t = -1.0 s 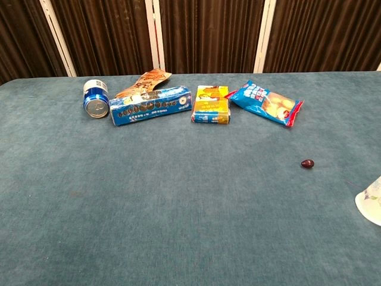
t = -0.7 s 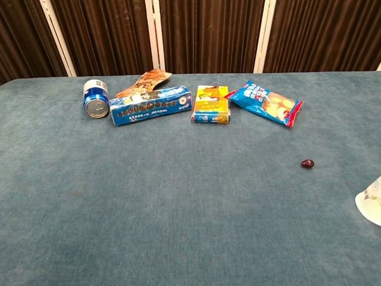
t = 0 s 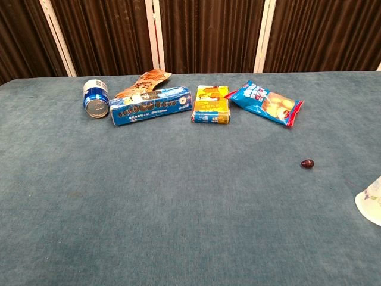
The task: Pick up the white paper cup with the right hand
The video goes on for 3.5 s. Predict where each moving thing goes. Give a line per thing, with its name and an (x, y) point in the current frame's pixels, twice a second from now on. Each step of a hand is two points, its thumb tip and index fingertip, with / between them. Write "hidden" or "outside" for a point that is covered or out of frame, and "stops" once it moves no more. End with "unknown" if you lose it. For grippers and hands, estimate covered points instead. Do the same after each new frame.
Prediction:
white paper cup with floral print: (379, 198) (379, 198) (379, 198) (378, 201) (364, 185) (330, 144) (316, 154) (314, 154)
right robot hand: outside outside outside outside outside (340, 150)/(329, 117) (324, 160)/(315, 130) (339, 153)/(317, 104)

